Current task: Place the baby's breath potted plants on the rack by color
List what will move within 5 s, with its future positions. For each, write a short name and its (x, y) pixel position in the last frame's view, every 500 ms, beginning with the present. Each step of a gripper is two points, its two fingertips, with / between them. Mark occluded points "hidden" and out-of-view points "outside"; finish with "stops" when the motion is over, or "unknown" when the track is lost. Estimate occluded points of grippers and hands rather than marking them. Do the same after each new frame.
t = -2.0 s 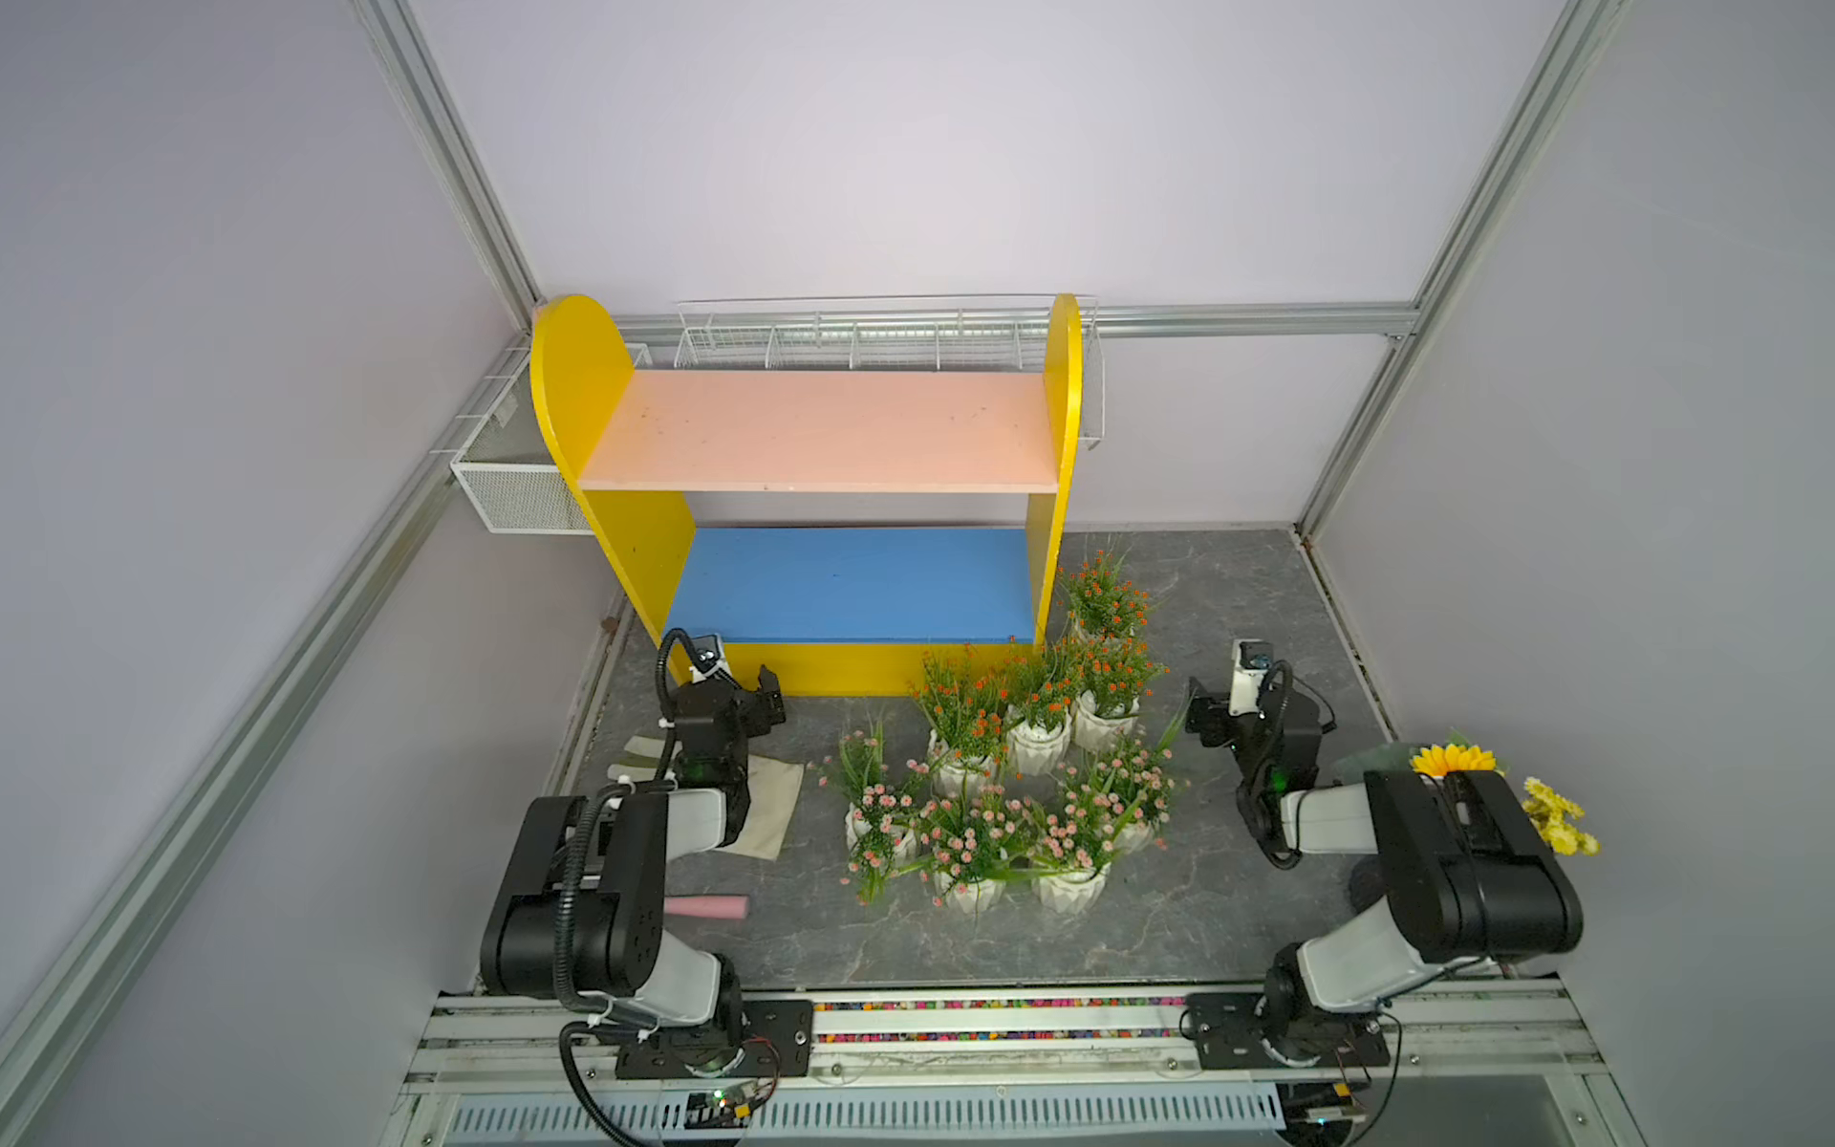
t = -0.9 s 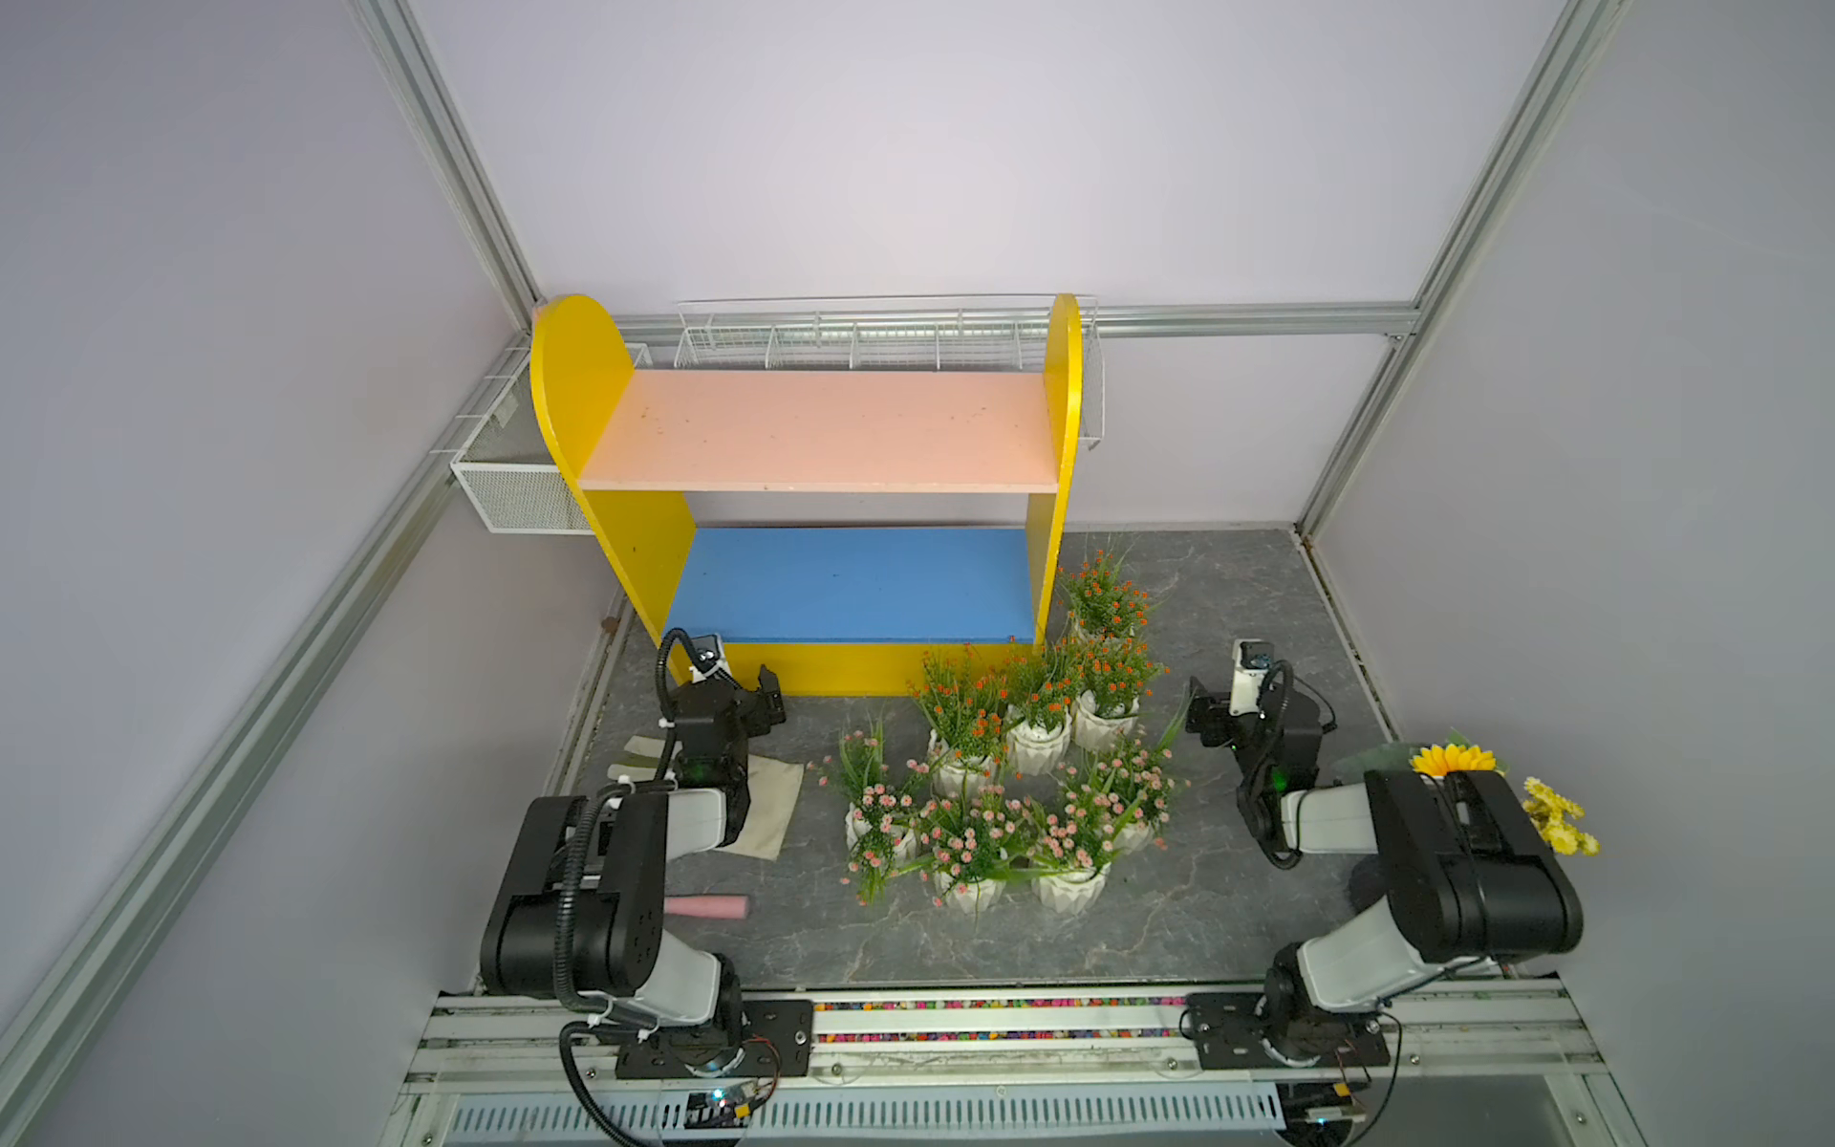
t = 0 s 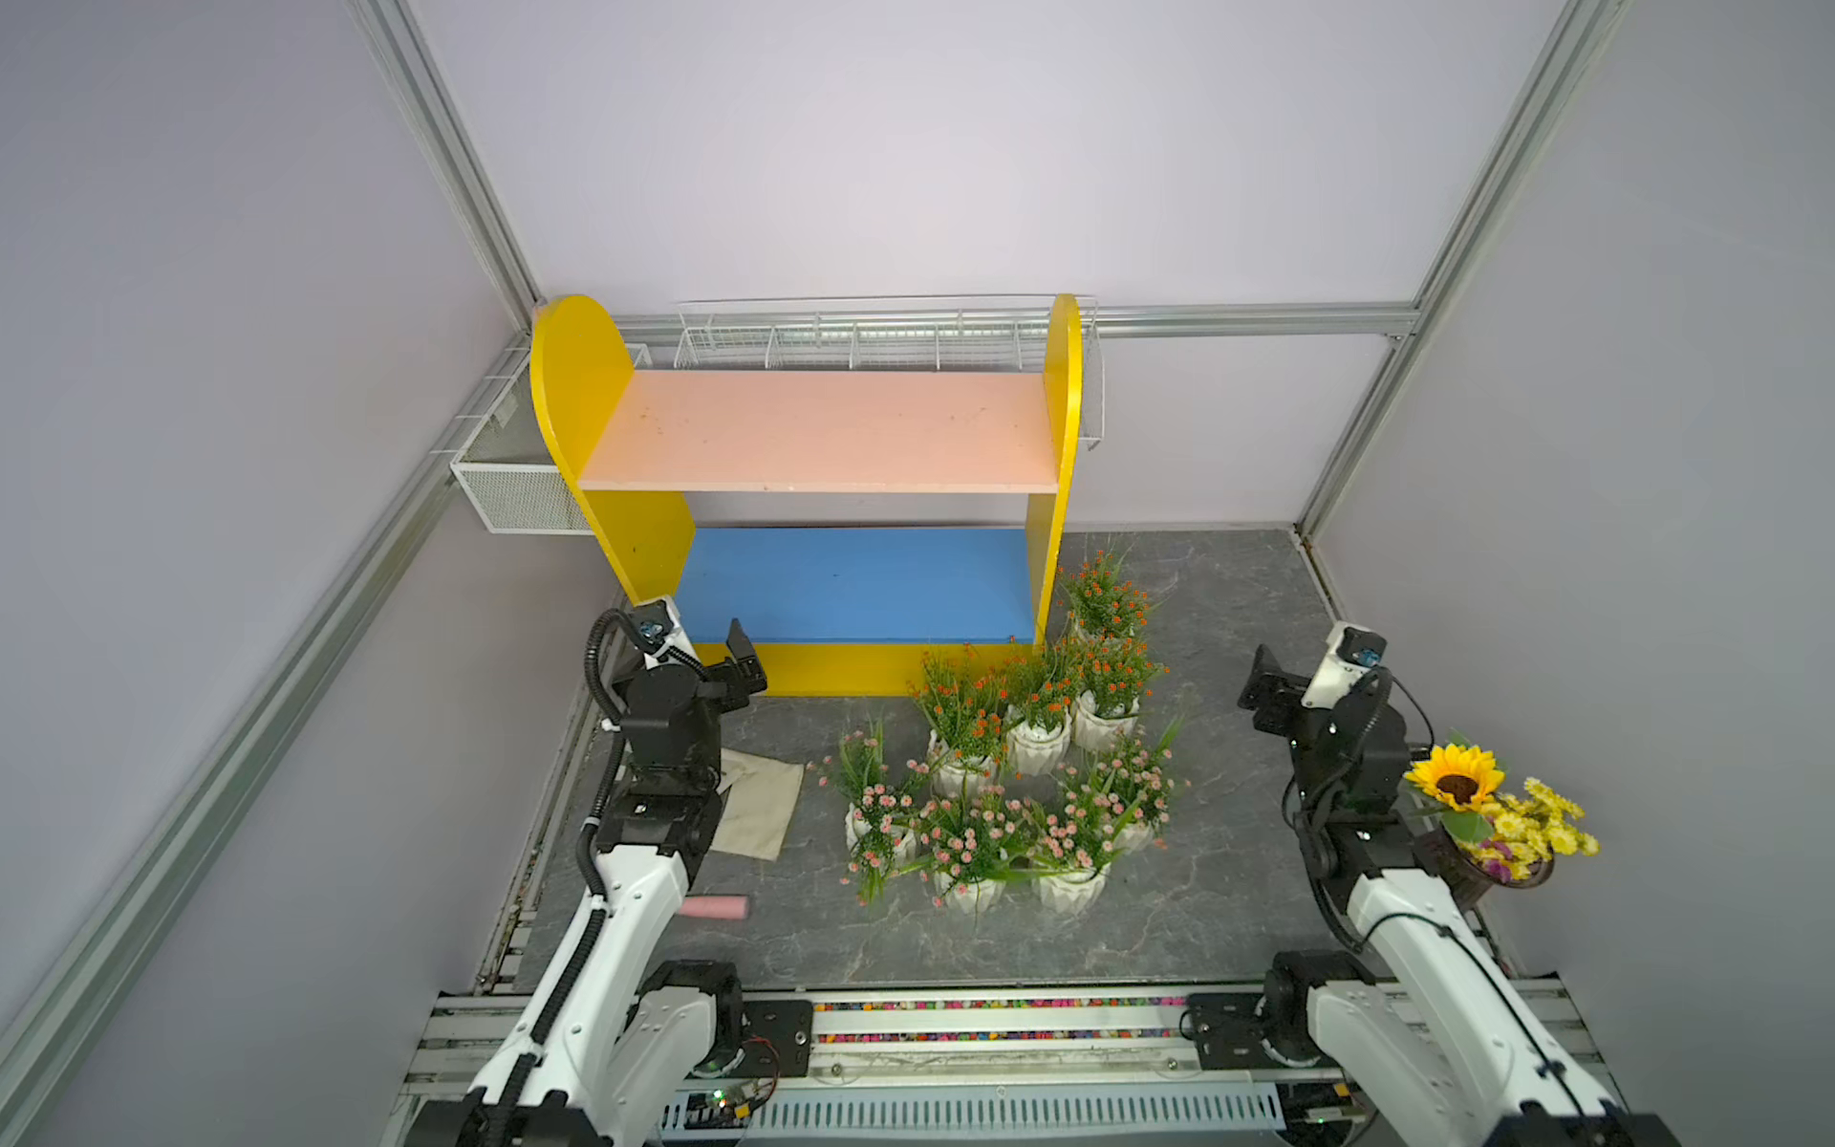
pink baby's breath in white pot: (1127, 794) (1127, 794) (1127, 794) (1127, 794) (1127, 794) (1127, 794) (1127, 794) (1128, 794) (1136, 792) (1155, 757) (1170, 700)
robot's left gripper: (655, 648)/(737, 625) (729, 627)/(803, 619) (743, 630)/(817, 629) (757, 622)/(828, 625) (755, 621)/(826, 625) (756, 622)/(826, 626) (761, 628)/(831, 632) (766, 629)/(836, 639) (771, 630)/(840, 641) (797, 635)/(864, 652) (898, 655)/(962, 698)
robot's right gripper: (1261, 647)/(1332, 666) (1234, 714)/(1305, 742) (1208, 789)/(1251, 810) (1193, 802)/(1226, 818) (1173, 798)/(1197, 807) (1158, 797)/(1178, 802) (1154, 797)/(1171, 800) (1154, 793)/(1163, 794) (1163, 794)/(1169, 795) (1206, 761)/(1213, 762) (1221, 692)/(1228, 692)

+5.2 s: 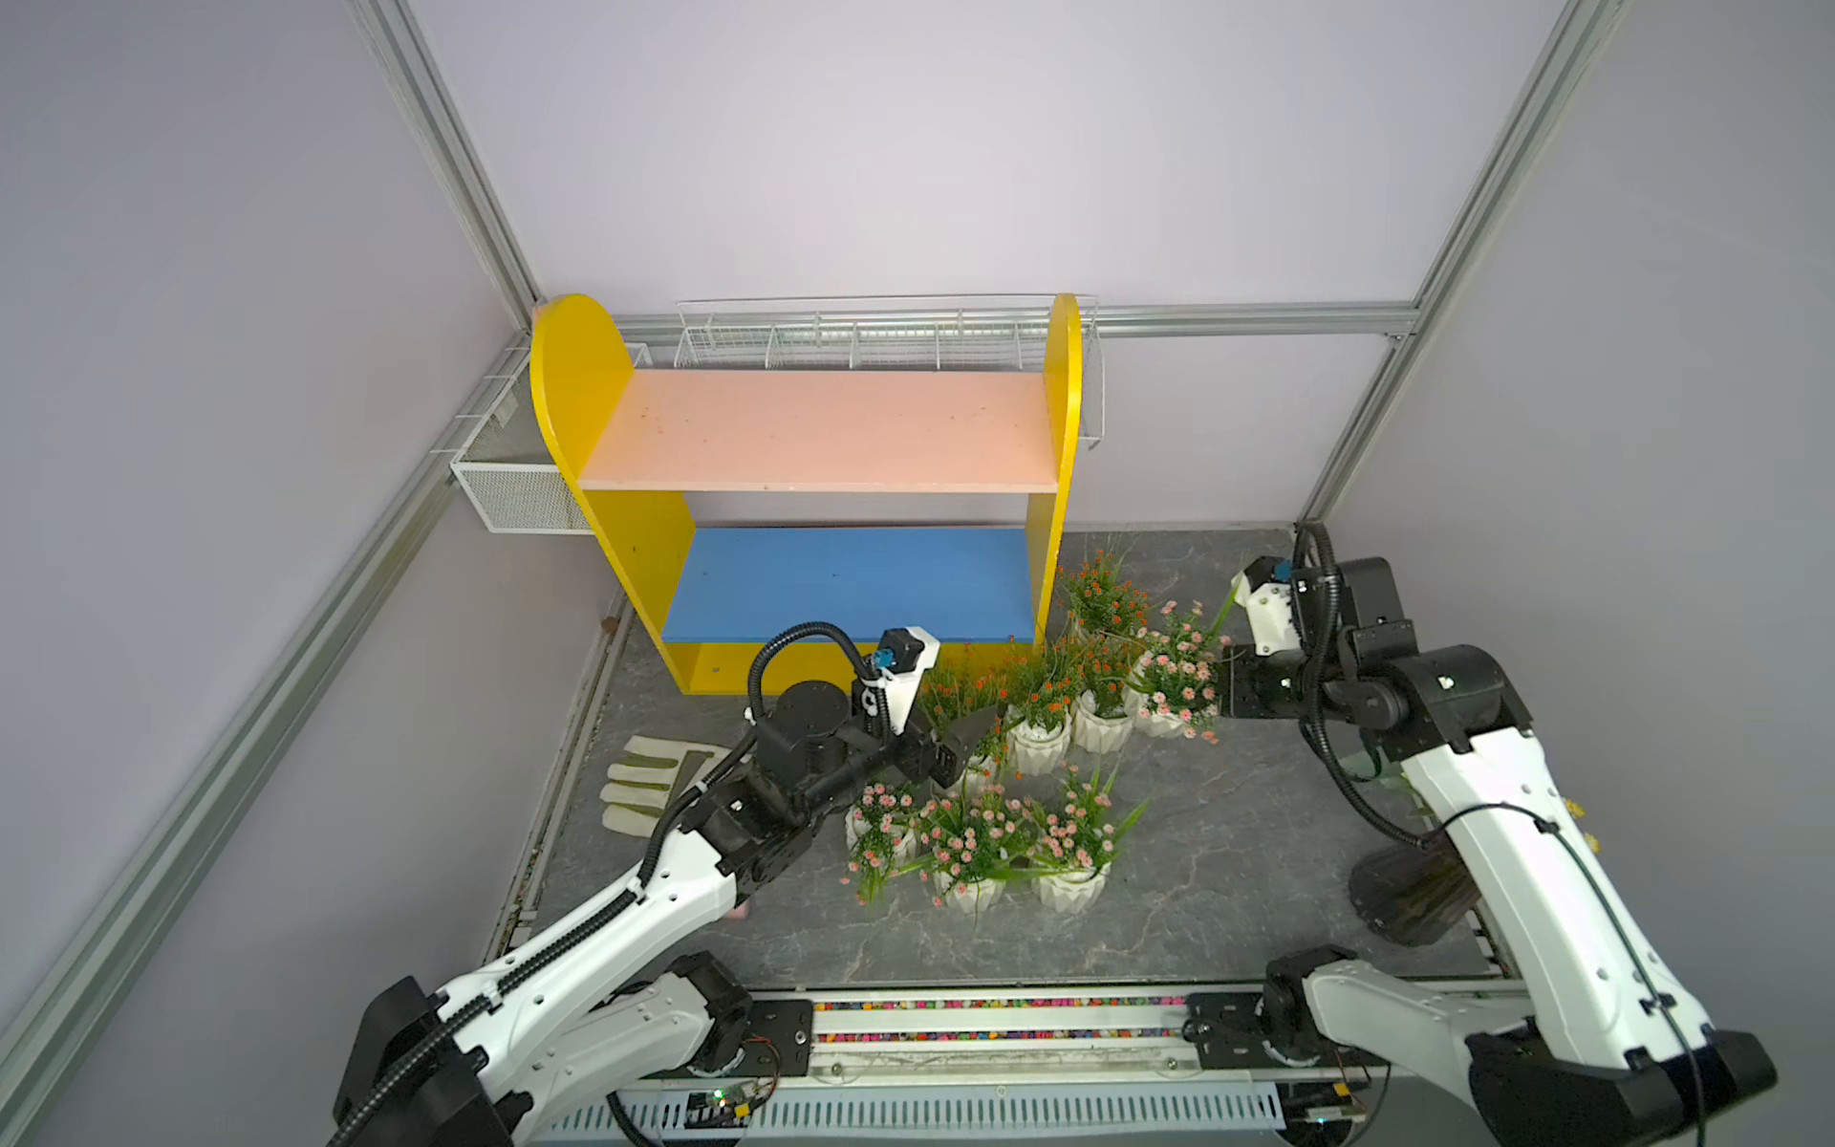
pink baby's breath in white pot: (1176, 677) (1119, 663) (1079, 661) (1062, 666) (1055, 668) (1046, 668) (1039, 669) (1030, 679) (1022, 688) (1010, 660) (961, 597)
robot's left gripper: (928, 661)/(991, 711) (983, 669)/(1041, 732) (1006, 673)/(1063, 741) (1001, 662)/(1064, 724) (1003, 658)/(1067, 719) (1001, 658)/(1065, 720) (995, 658)/(1060, 716) (997, 658)/(1058, 711) (995, 657)/(1057, 708) (985, 637)/(1051, 686) (922, 585)/(996, 627)
robot's right gripper: (1208, 678)/(1215, 678) (1142, 660)/(1147, 659) (1099, 661)/(1105, 660) (1073, 667)/(1078, 666) (1072, 663)/(1078, 662) (1067, 664)/(1072, 662) (1057, 666)/(1062, 665) (1056, 669)/(1061, 668) (1047, 671)/(1061, 668) (1101, 655)/(1122, 654) (1123, 681)/(1145, 682)

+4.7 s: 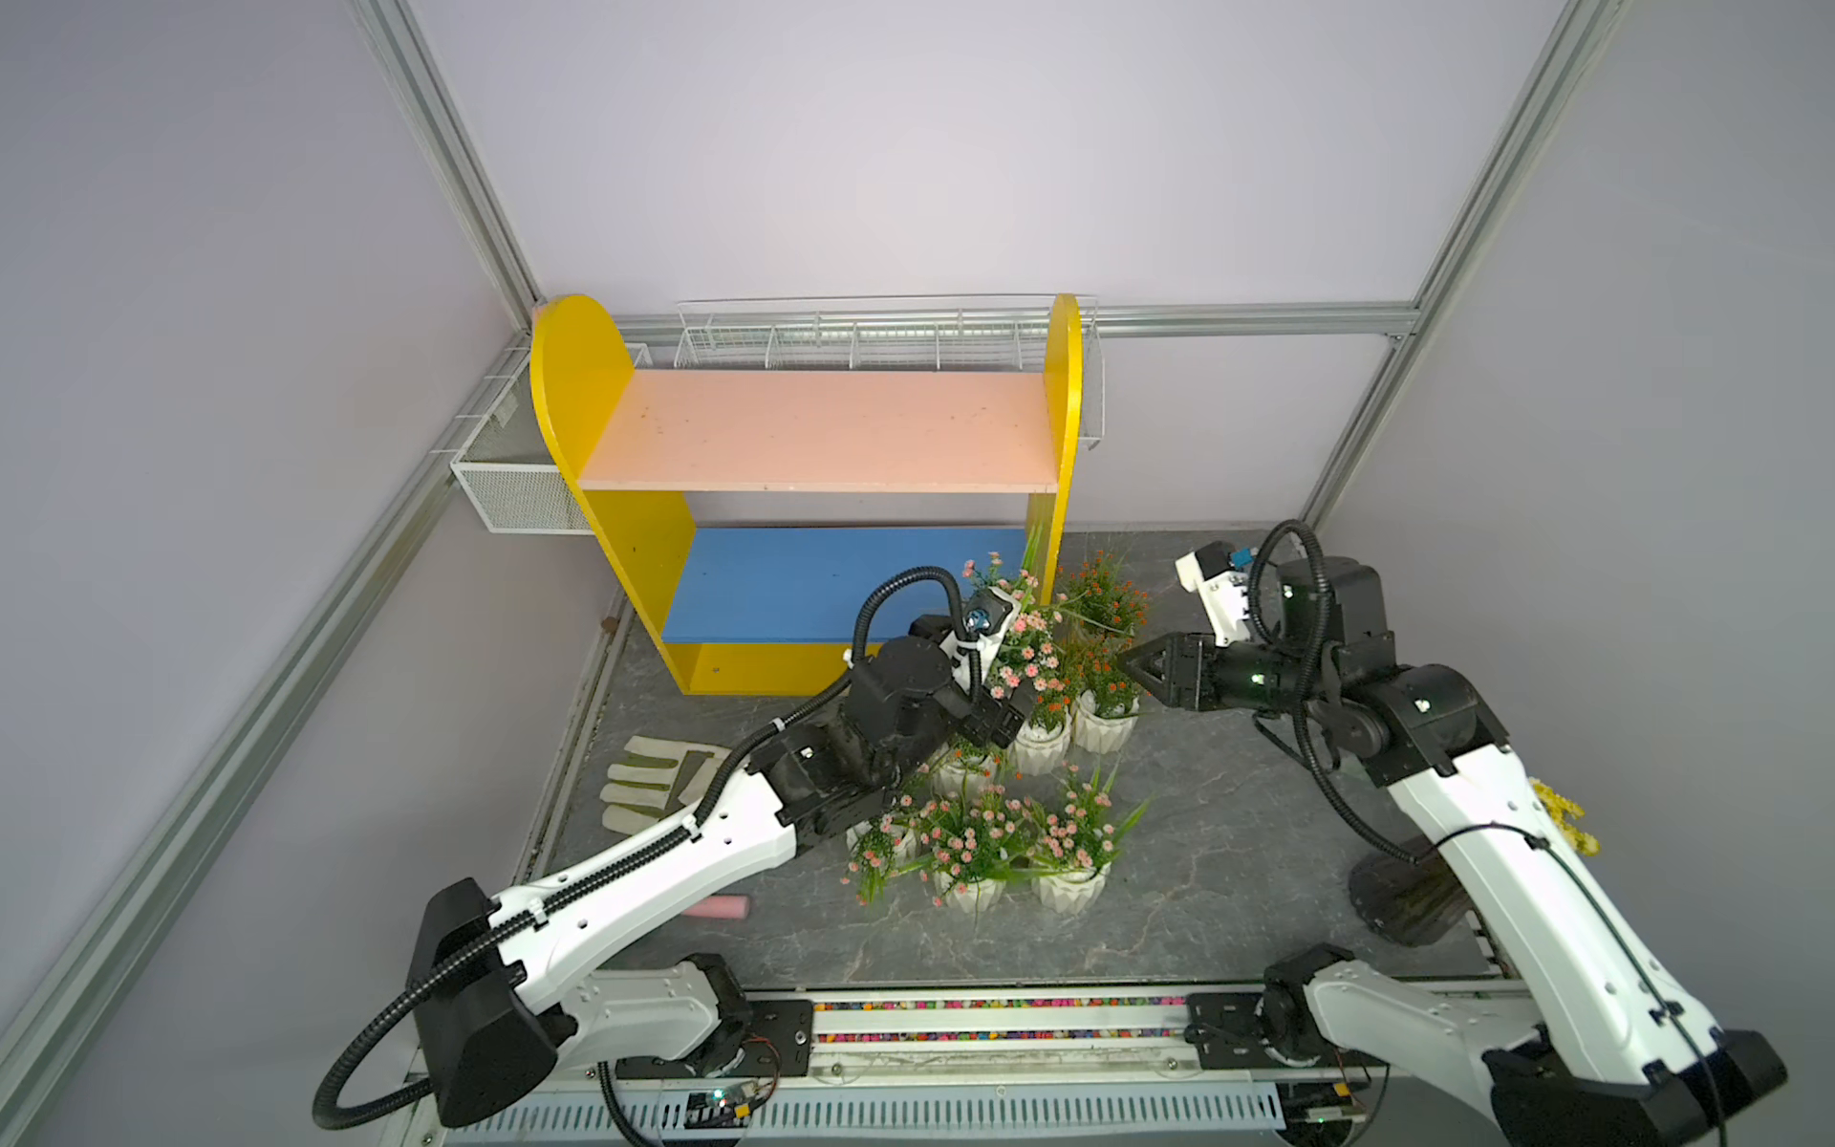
pink baby's breath in white pot: (1001, 645) (935, 565) (866, 473) (794, 387) (705, 333) (674, 342) (654, 353) stops
robot's left gripper: (969, 620)/(1037, 668) (892, 555)/(972, 594) (816, 478)/(906, 505) (747, 413)/(836, 424) (669, 369)/(757, 363) (633, 386)/(720, 373) (617, 396)/(702, 381) (613, 397)/(705, 380) (608, 389)/(702, 371) (596, 408)/(694, 389) (643, 506)/(739, 490)
robot's right gripper: (1118, 662)/(1141, 661) (1121, 687)/(1144, 688) (1116, 698)/(1140, 699) (1115, 702)/(1139, 703) (1121, 708)/(1146, 709) (1124, 721)/(1150, 722) (1123, 724)/(1151, 726) (1119, 725)/(1154, 727) (1115, 728)/(1158, 731) (1112, 725)/(1159, 728) (1126, 742)/(1176, 745)

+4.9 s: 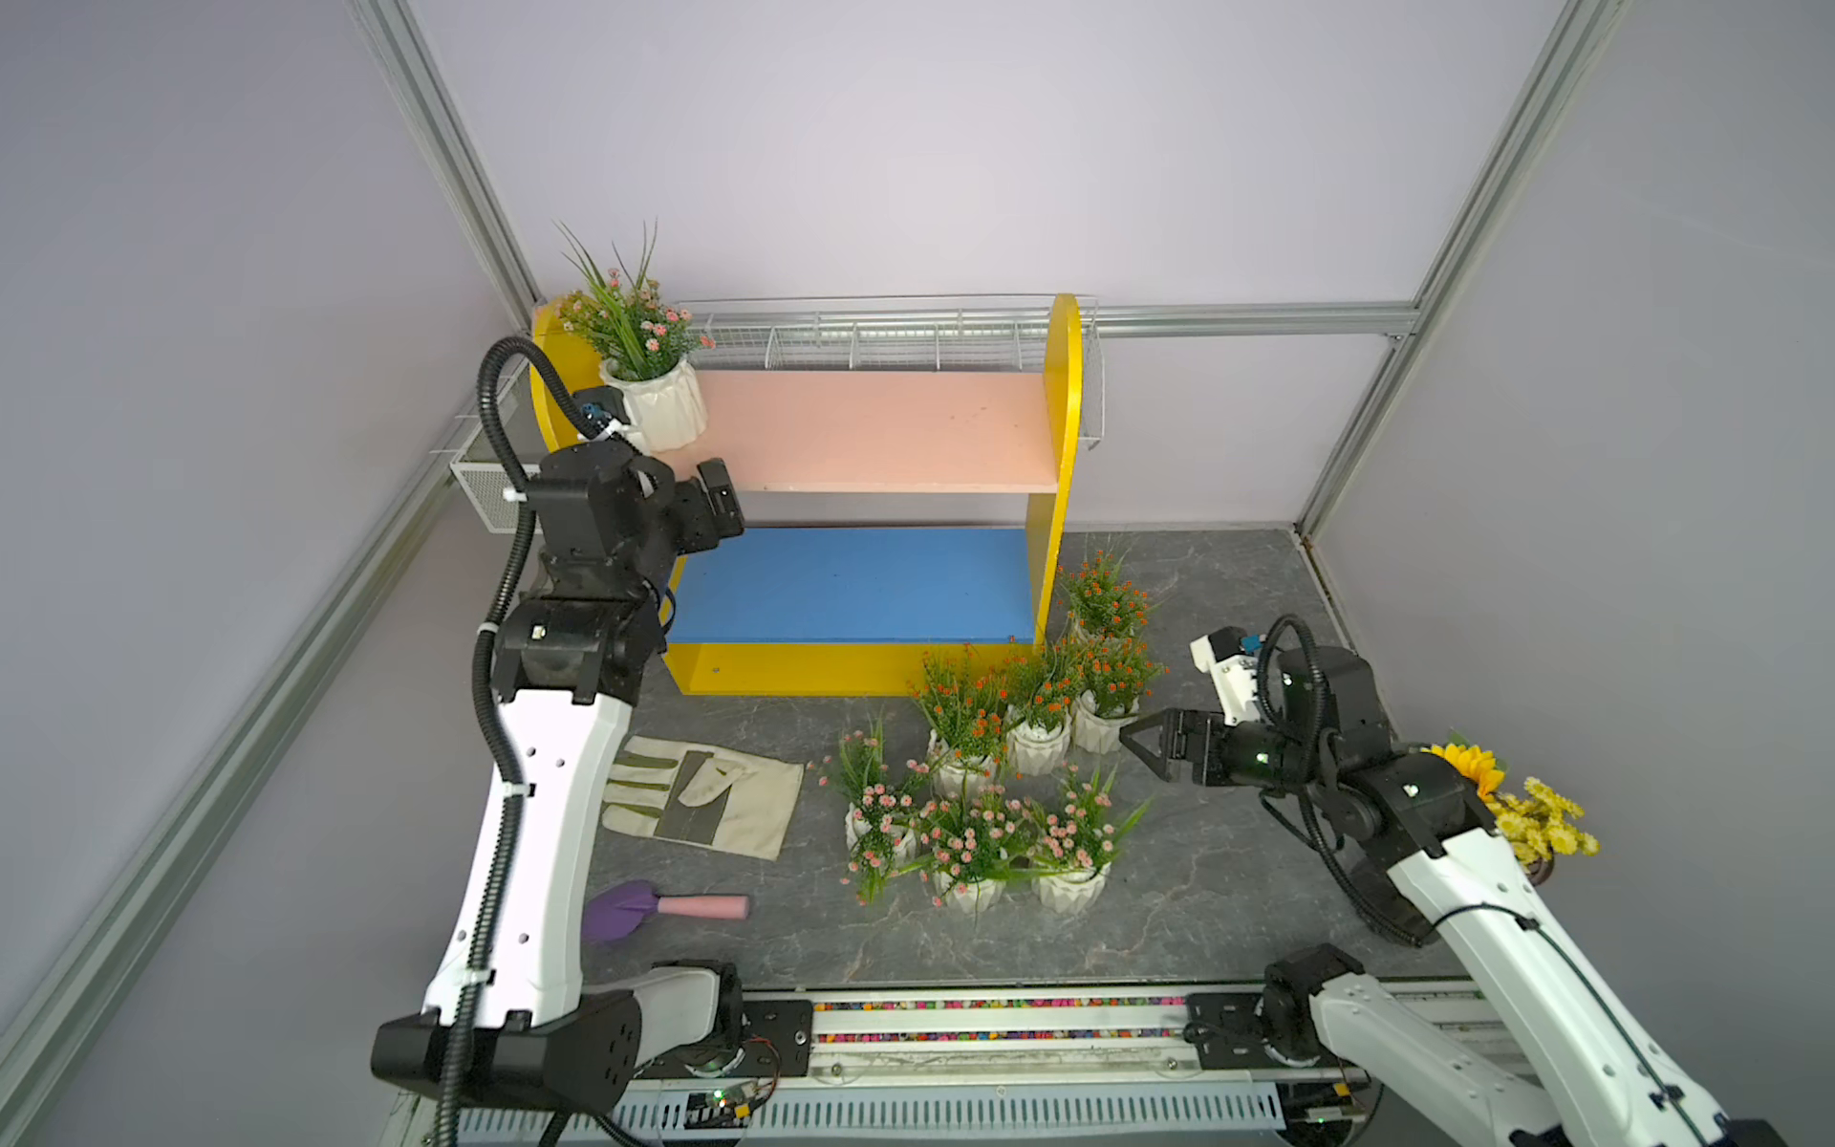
pink baby's breath in white pot: (1072, 849) (1072, 849) (1072, 849) (1072, 849) (1072, 849) (1072, 849) (1072, 849) (1072, 843) (1072, 834) (1108, 786) (1116, 737)
robot's left gripper: (624, 486)/(721, 468) (732, 579)/(813, 578) (822, 656)/(890, 667) (841, 662)/(906, 679) (845, 662)/(909, 680) (849, 667)/(912, 686) (847, 668)/(911, 688) (842, 666)/(907, 686) (841, 668)/(906, 688) (869, 649)/(933, 681) (933, 659)/(995, 709)
robot's right gripper: (1121, 734)/(1171, 737) (1143, 794)/(1187, 804) (1149, 828)/(1180, 838) (1140, 844)/(1169, 851) (1126, 856)/(1150, 859) (1111, 840)/(1130, 840) (1096, 839)/(1114, 838) (1092, 835)/(1105, 833) (1103, 830)/(1110, 829) (1137, 783)/(1144, 782) (1151, 723)/(1159, 722)

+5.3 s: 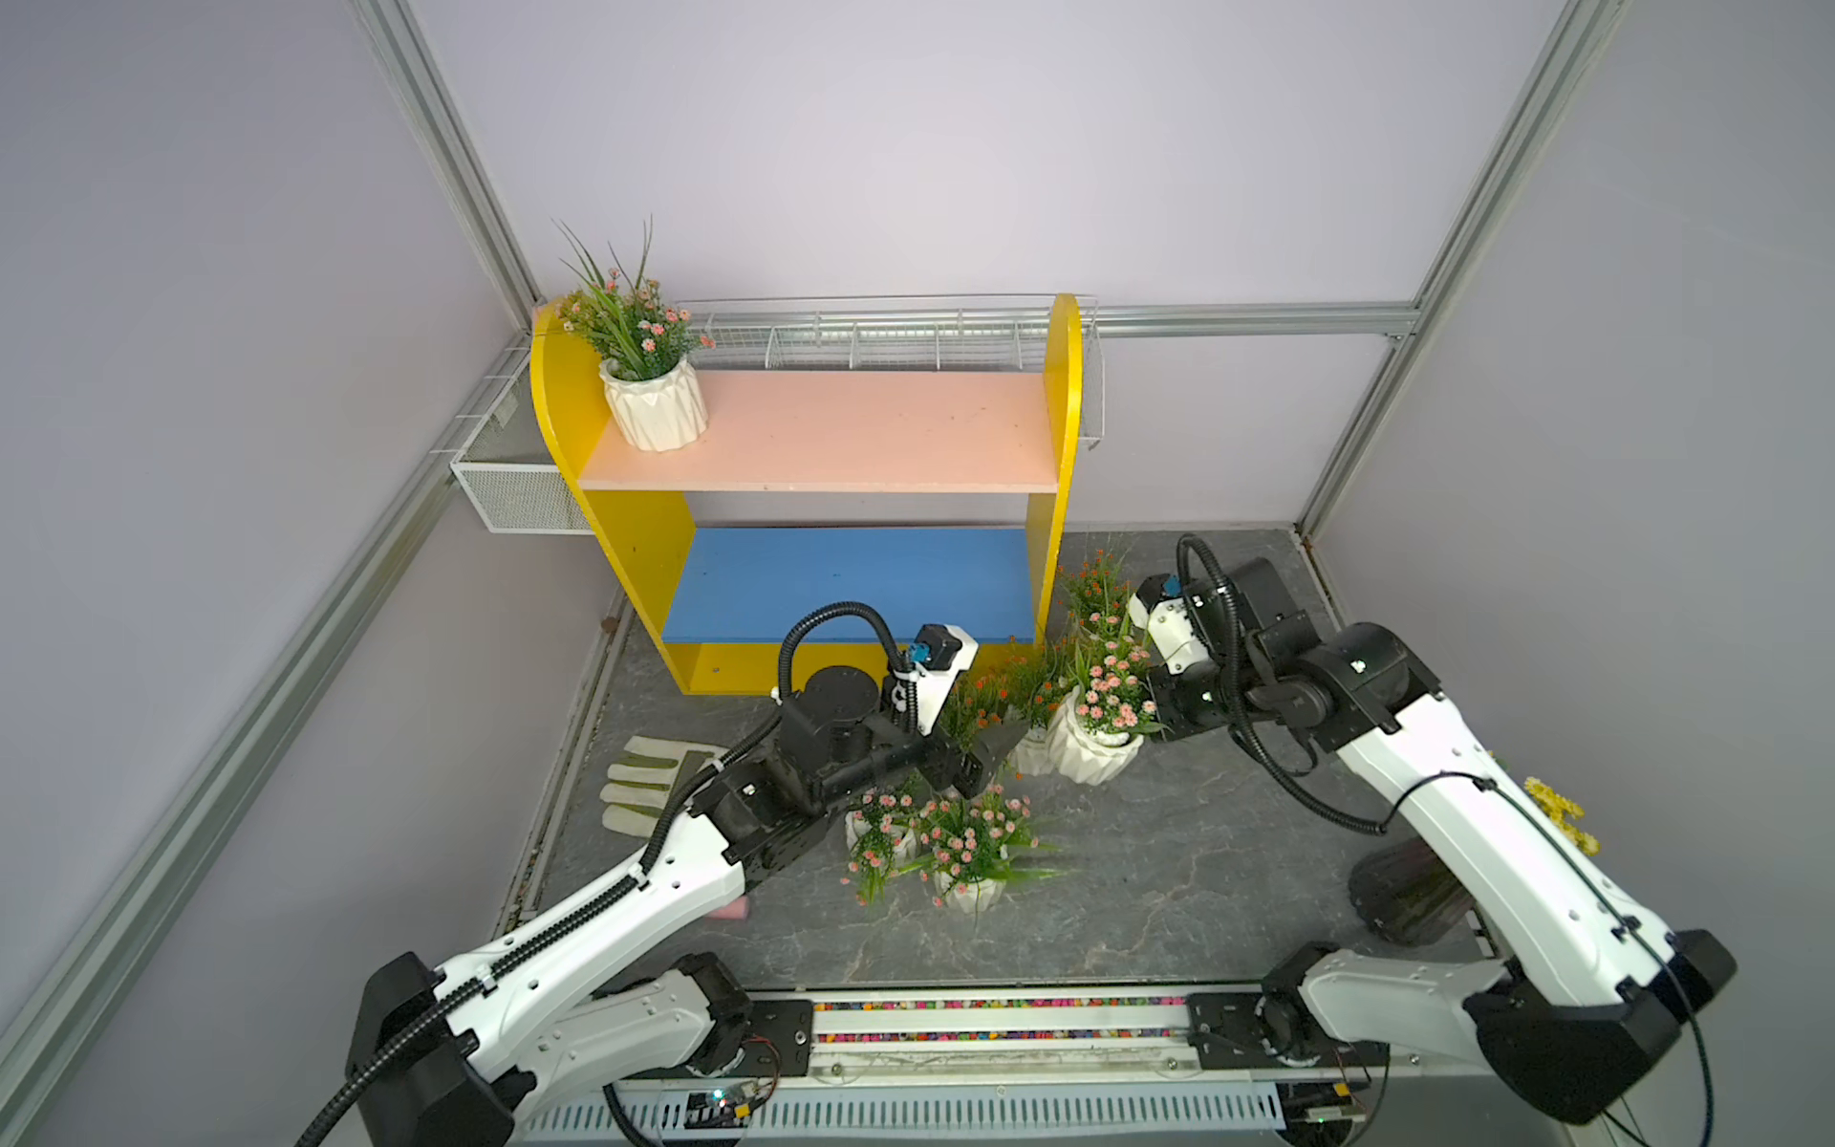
pink baby's breath in white pot: (1104, 711) (1091, 682) (1080, 680) (1077, 675) (1073, 671) (1072, 671) (1066, 658) (1021, 609) (936, 532) (868, 459) (837, 417)
robot's left gripper: (963, 667)/(1023, 725) (1008, 683)/(1064, 750) (1028, 692)/(1085, 756) (1028, 683)/(1090, 745) (1024, 681)/(1084, 739) (1024, 684)/(1082, 740) (1011, 675)/(1072, 727) (965, 638)/(1031, 683) (879, 563)/(957, 595) (825, 506)/(909, 529) (784, 439)/(869, 451)
robot's right gripper: (1130, 705)/(1137, 703) (1113, 682)/(1119, 680) (1097, 685)/(1103, 683) (1093, 678)/(1099, 677) (1085, 680)/(1091, 679) (1077, 682)/(1093, 679) (1108, 671)/(1131, 667) (1152, 703)/(1178, 705) (1144, 731)/(1170, 733) stops

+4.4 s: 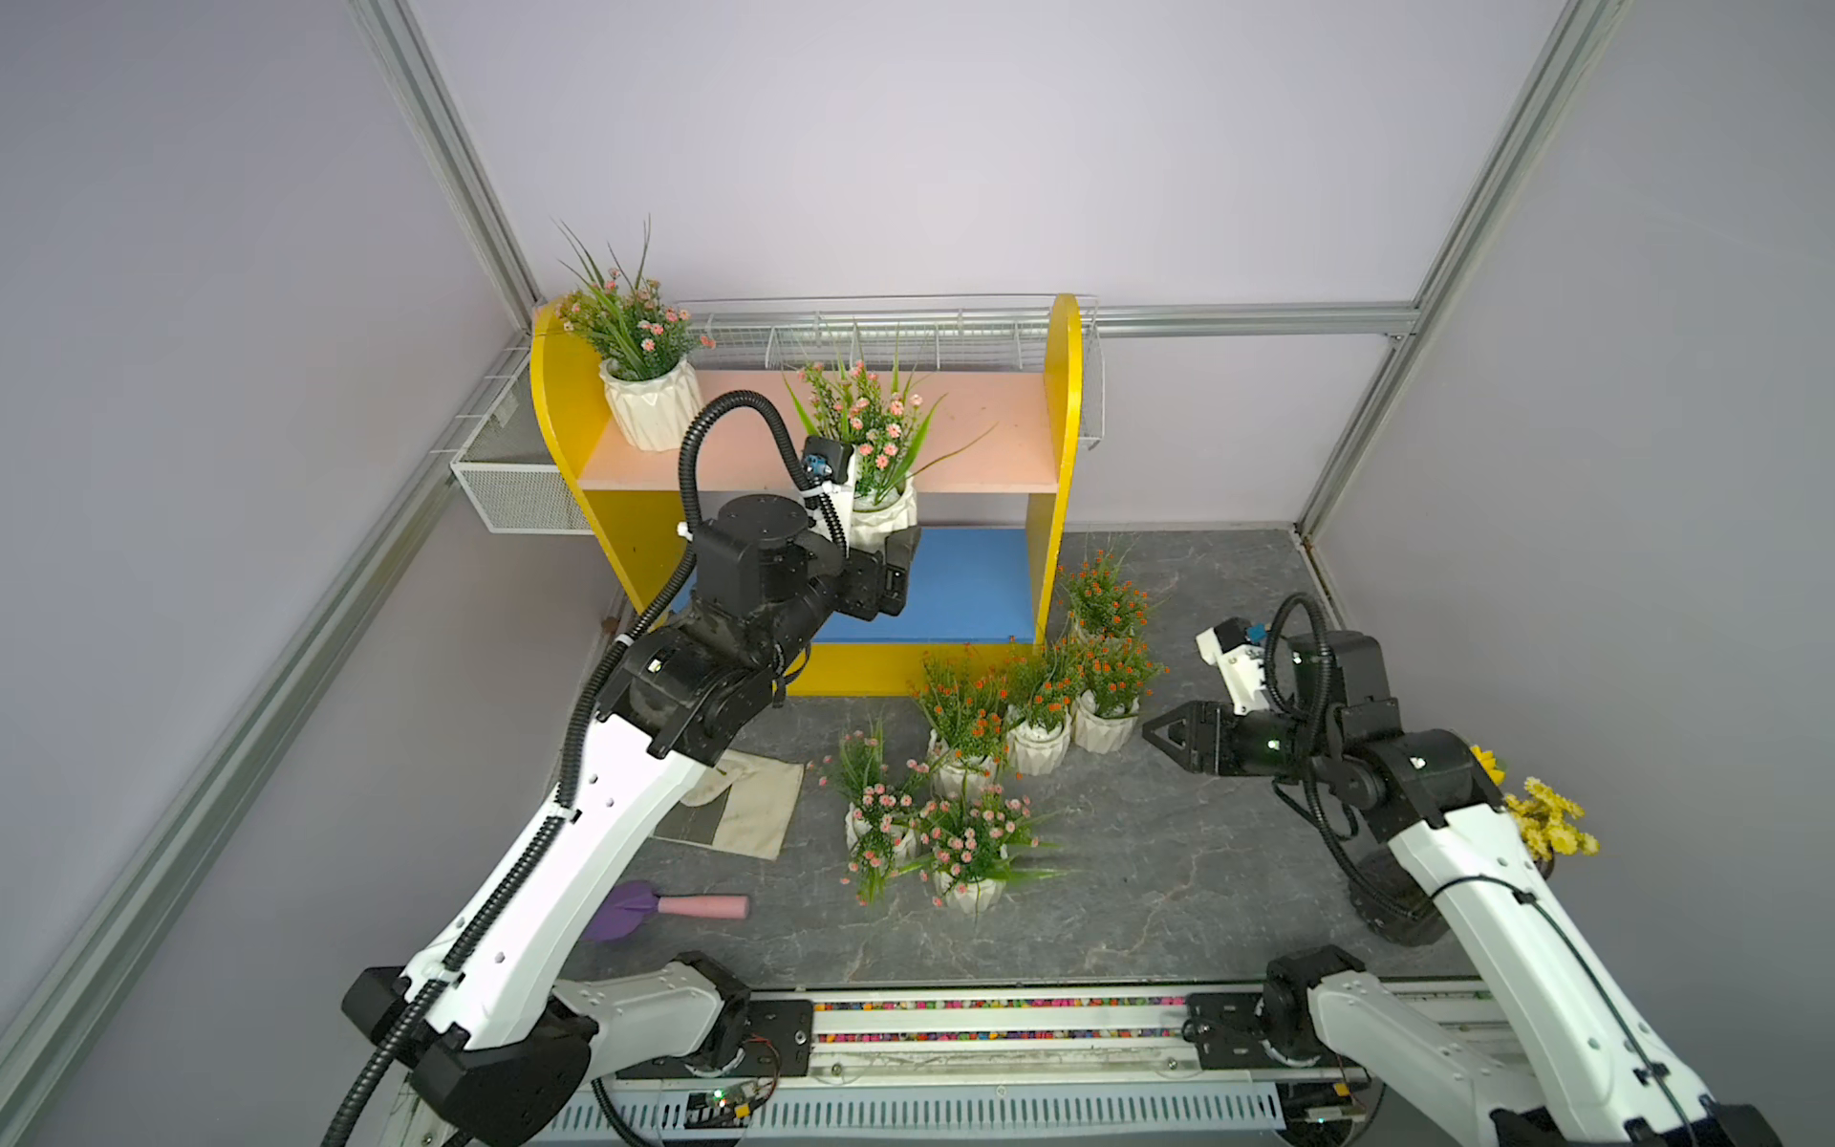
pink baby's breath in white pot: (872, 465) (841, 422) (810, 380) (780, 338) (763, 350) stops
robot's left gripper: (828, 509)/(913, 533) (790, 448)/(876, 464) (772, 415)/(855, 418) (751, 410)/(833, 405) (733, 414)/(814, 405) (728, 410)/(817, 399) (721, 432)/(811, 418) (699, 464)/(793, 449) (769, 567)/(852, 568) (817, 651)/(890, 662) (828, 658)/(898, 672)
robot's right gripper: (1144, 731)/(1170, 732) (1145, 733)/(1172, 734) (1149, 737)/(1177, 738) (1152, 741)/(1180, 741) (1152, 749)/(1181, 749) (1148, 750)/(1184, 752) (1145, 750)/(1186, 752) (1144, 753)/(1186, 754) (1122, 799)/(1161, 799) (1081, 824)/(1112, 821) (1044, 830)/(1068, 825)

